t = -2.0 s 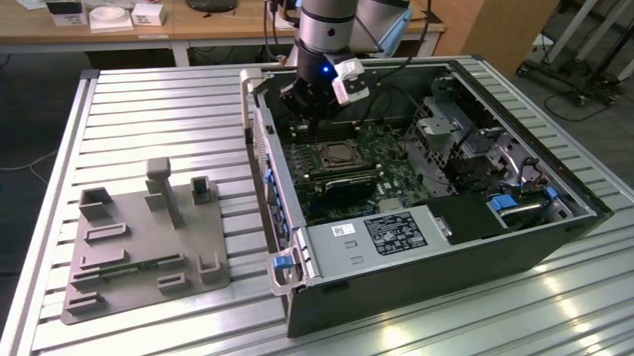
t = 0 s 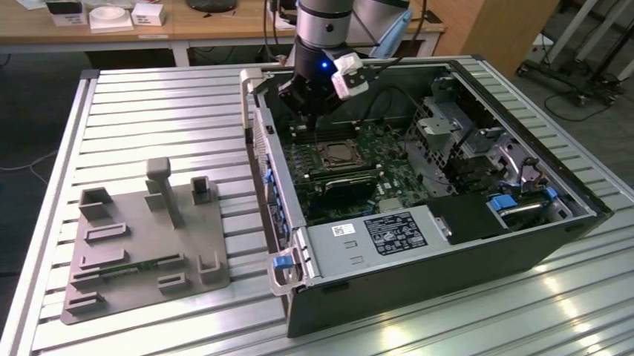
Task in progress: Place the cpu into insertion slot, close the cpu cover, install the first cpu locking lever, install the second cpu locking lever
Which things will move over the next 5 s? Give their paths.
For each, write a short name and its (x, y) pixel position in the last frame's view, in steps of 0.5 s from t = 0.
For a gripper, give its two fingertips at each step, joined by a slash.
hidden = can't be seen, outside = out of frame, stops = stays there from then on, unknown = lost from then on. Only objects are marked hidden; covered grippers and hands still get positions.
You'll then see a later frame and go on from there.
metal cpu locking lever: (313, 132) (313, 131) (314, 131) (314, 131) (315, 131) (315, 131) (316, 131) (316, 131) (320, 131) (324, 132) (328, 132)

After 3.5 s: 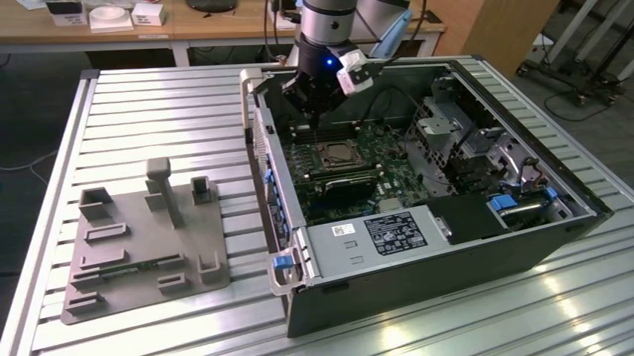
metal cpu locking lever: (316, 131) (320, 131) (324, 132) (328, 132) stops
gripper: (314, 128)/(314, 128) (311, 128)/(311, 128) (310, 127)/(310, 127) (309, 126)/(309, 126) (311, 125)/(311, 125) (315, 125)/(315, 125) (320, 124)/(320, 124) (323, 124)/(323, 124) stops

